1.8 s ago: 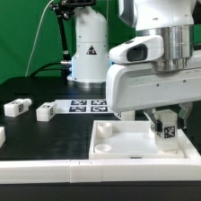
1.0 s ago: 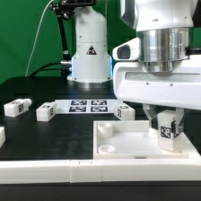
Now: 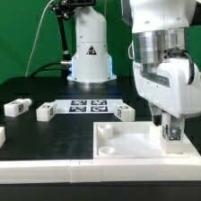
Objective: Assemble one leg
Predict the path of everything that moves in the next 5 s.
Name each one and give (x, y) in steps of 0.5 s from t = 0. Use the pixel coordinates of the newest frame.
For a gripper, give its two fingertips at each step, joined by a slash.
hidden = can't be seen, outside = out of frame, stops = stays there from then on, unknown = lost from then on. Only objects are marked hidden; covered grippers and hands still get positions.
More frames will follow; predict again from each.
gripper: (161, 126)/(170, 133) (154, 126)/(182, 133) (153, 129)/(191, 130) (152, 131)/(188, 128) (160, 130)/(178, 129) (161, 130)/(179, 130) (166, 128)/(180, 132) (170, 127)/(176, 132) (168, 126)/(178, 134) (161, 126)/(189, 134) (157, 128)/(195, 131)

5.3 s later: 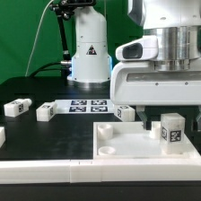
white square table leg with marker tags: (172, 134) (171, 134) (171, 134) (171, 134) (171, 134) (172, 134) (172, 134) (172, 134) (172, 134) (168, 135) (164, 134)
white square tabletop with corner sockets: (139, 145) (139, 145) (138, 145) (139, 145) (139, 145) (139, 145) (139, 145) (139, 145) (139, 145) (136, 145) (133, 143)
gripper: (152, 129)/(191, 129) (156, 130)/(189, 128) (164, 129)/(181, 129) (162, 128)/(179, 130) (162, 127)/(172, 131) (164, 127)/(170, 132) (155, 125)/(182, 134) (153, 127)/(189, 132) (149, 129)/(188, 130) (154, 130)/(179, 129) (158, 129)/(176, 130)

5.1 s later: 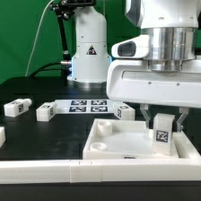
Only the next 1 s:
white square table leg with marker tags: (163, 134) (146, 133) (145, 133)
white square tabletop with corner sockets: (133, 143) (122, 137) (121, 140)
gripper: (158, 129)/(175, 130) (142, 125)/(156, 130) (132, 122)/(156, 132)

